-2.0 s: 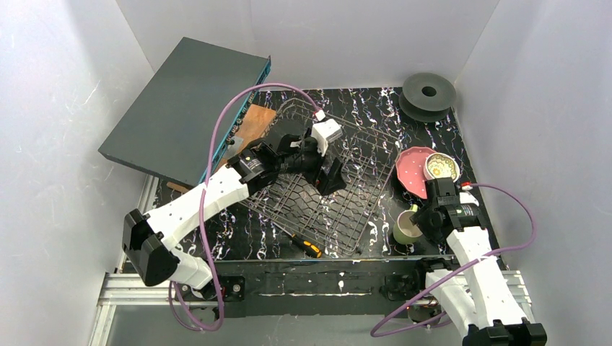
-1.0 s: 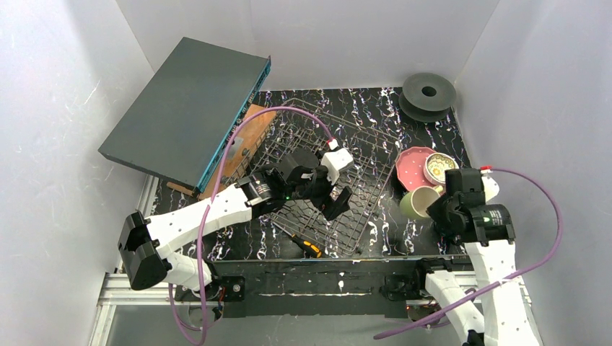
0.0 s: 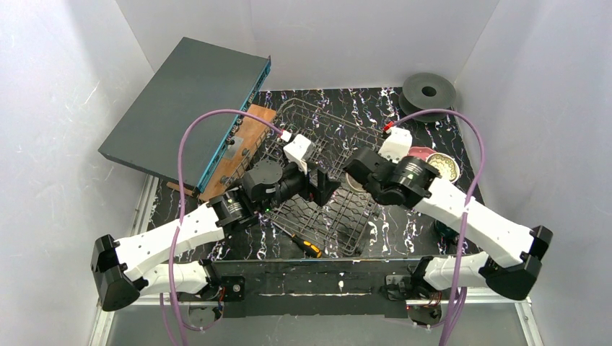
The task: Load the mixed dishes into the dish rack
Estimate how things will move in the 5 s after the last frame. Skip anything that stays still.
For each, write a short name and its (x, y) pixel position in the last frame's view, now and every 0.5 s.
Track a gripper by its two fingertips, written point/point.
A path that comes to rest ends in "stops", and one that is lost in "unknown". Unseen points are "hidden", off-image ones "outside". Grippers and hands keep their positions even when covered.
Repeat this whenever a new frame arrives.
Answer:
light green mug: (359, 178) (357, 172) (358, 182) (349, 183) (346, 191) (353, 191) (355, 190) (352, 192) (340, 194) (319, 187) hidden
robot's left gripper: (318, 165)/(340, 181) (322, 170)/(341, 181) (322, 169)/(345, 188) (318, 169)/(336, 182) (322, 189)/(335, 190) (343, 195)/(356, 199) (344, 193)/(359, 197) (343, 194)/(355, 198) (317, 194)/(334, 199) (277, 169)/(305, 178) (264, 164)/(286, 178)
robot's right gripper: (375, 179)/(377, 179) (368, 178)/(370, 178) (374, 182)/(375, 182) (354, 193)/(354, 193) (349, 186)/(349, 185) (353, 186)/(352, 186) (352, 187)/(351, 186) (351, 188)/(350, 187) (347, 189)/(347, 188) (355, 182)/(369, 185) (360, 192)/(377, 195)

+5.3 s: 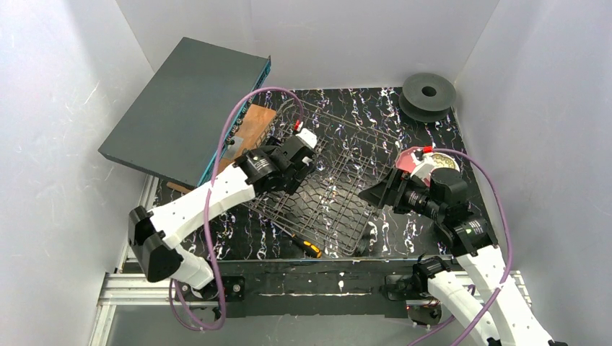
robot's left gripper: (264, 164)/(286, 178) (260, 166)/(277, 181) (254, 178)/(269, 194) (250, 176)/(266, 191) (247, 177)/(264, 191) (247, 178)/(264, 192) (243, 174)/(265, 191) (247, 163)/(272, 181) (262, 166)/(287, 186) (275, 167)/(301, 187) (275, 168)/(301, 188)
robot's right gripper: (360, 193)/(377, 196) (361, 199)/(379, 202) (361, 199)/(379, 203) (359, 198)/(376, 203) (358, 196)/(374, 202) (357, 196)/(374, 202) (355, 197)/(371, 202) (353, 198)/(369, 203) (356, 182)/(376, 187) (383, 165)/(409, 173) (442, 173)/(461, 196)

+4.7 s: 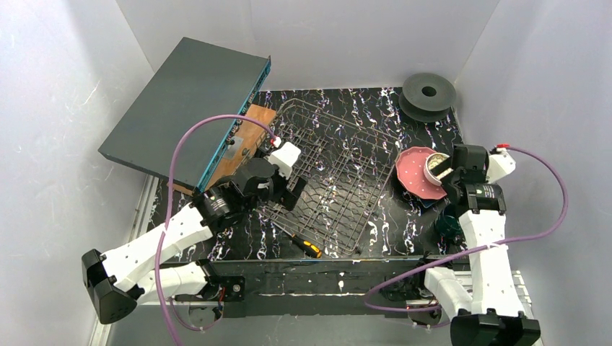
dark green mug: (448, 226) (448, 226) (448, 226) (448, 226) (448, 228) (449, 233) (456, 226) (426, 198) (329, 182) (301, 184) (301, 180)
robot's left gripper: (275, 168)/(301, 188) (275, 168)/(301, 187) (275, 169)/(301, 188) (276, 170)/(302, 189) (276, 170)/(302, 189) (276, 170)/(301, 189) (276, 169)/(301, 188) (275, 168)/(300, 189) (271, 170)/(297, 190) (262, 177)/(284, 187) (278, 176)/(296, 182)
robot's right gripper: (442, 173)/(462, 196) (438, 194)/(453, 211) (441, 200)/(456, 216) (442, 206)/(453, 220) (446, 211)/(450, 216) (452, 221)/(452, 221) (459, 208)/(459, 208) (417, 170)/(417, 170) (356, 163)/(356, 163) (303, 165)/(304, 165) (300, 168)/(300, 168)

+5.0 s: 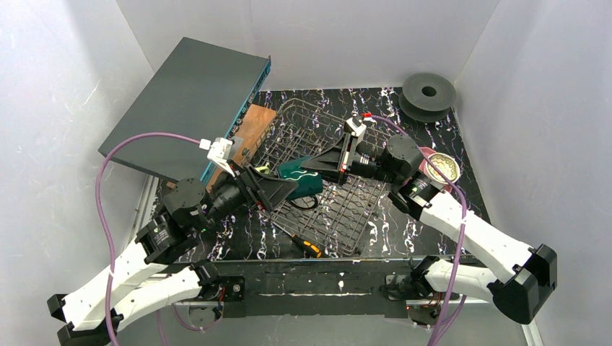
dark green mug: (301, 180) (299, 182) (297, 181) (296, 181) (291, 185) (278, 179) hidden (294, 161) (285, 158) (281, 158) (276, 161)
robot's left gripper: (280, 177)/(298, 182) (273, 181)/(290, 187) (285, 177)/(300, 183) (289, 172)/(301, 178) (281, 181)/(296, 186) (263, 174)/(286, 178) (289, 151)/(317, 160) (281, 154)/(305, 157) (271, 148)/(295, 150) (266, 152)/(289, 154) (265, 154)/(288, 156)
robot's right gripper: (300, 166)/(300, 166) (299, 167)/(299, 167) (297, 165)/(297, 166) (297, 163)/(297, 163) (298, 160)/(297, 178) (342, 176)/(362, 185) (378, 191)/(402, 198) (383, 196)/(410, 202) stops

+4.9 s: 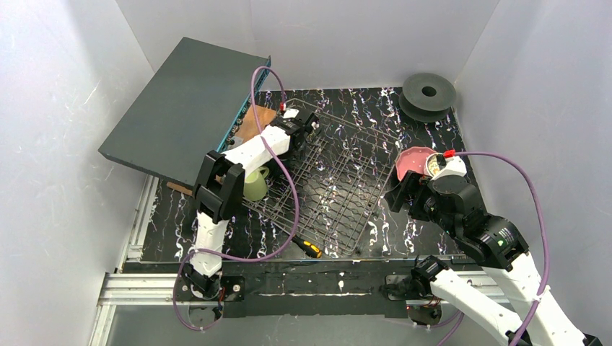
robot's left gripper: (266, 155)/(289, 157) (264, 155)/(287, 157) (261, 153)/(287, 156) (274, 144)/(303, 151) (295, 151)/(319, 166) (307, 170)/(326, 188) stops
robot's right gripper: (386, 194)/(413, 200) (385, 195)/(412, 201) (381, 198)/(406, 204) (379, 197)/(405, 204) (393, 179)/(424, 185) (416, 159)/(442, 170) (421, 160)/(439, 169) (418, 163)/(432, 169) (422, 165)/(427, 167) stops

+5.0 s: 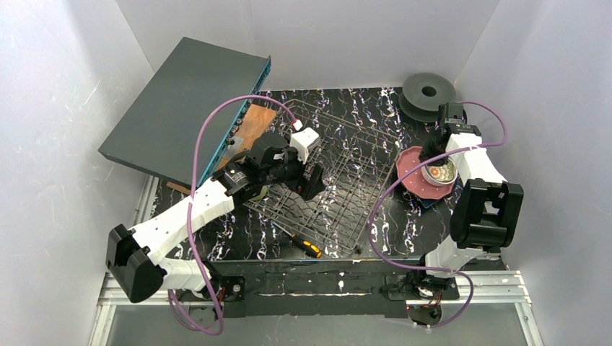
small patterned bowl: (440, 170) (442, 171) (443, 172) (443, 172) (444, 172) (445, 172) (444, 172) (444, 173) (443, 173) (439, 169) (431, 160)
robot's right gripper: (422, 161)/(429, 163) (423, 158)/(432, 162) (437, 158)/(441, 161) (433, 160)/(437, 162) (433, 160)/(437, 162) (434, 161)/(435, 162) (434, 161)/(434, 161) (437, 160)/(437, 160) (436, 162)/(436, 162) (441, 153)/(441, 153) (430, 148)/(430, 148)

